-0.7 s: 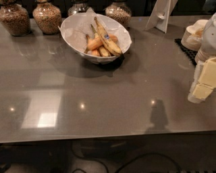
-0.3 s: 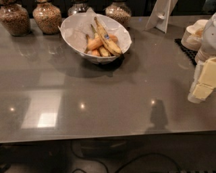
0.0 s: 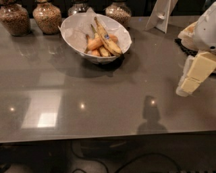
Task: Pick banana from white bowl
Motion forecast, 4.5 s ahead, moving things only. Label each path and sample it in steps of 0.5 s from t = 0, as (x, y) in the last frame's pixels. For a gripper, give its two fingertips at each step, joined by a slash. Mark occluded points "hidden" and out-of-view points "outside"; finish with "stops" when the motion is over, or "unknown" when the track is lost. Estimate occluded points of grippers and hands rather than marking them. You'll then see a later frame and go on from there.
yellow banana with blue sticker: (107, 39) (107, 39) (107, 39) (107, 39) (107, 39) (107, 38) (107, 38) (104, 38) (102, 38) (102, 38)
robot gripper: (185, 93)/(179, 92) (144, 69)/(139, 67) (124, 61)/(121, 58) (115, 60)/(113, 57) (106, 59)/(104, 56) (104, 54)/(103, 50) (107, 47)/(109, 41) (105, 50)/(108, 42) (103, 51)/(106, 43) (103, 50)/(106, 42)

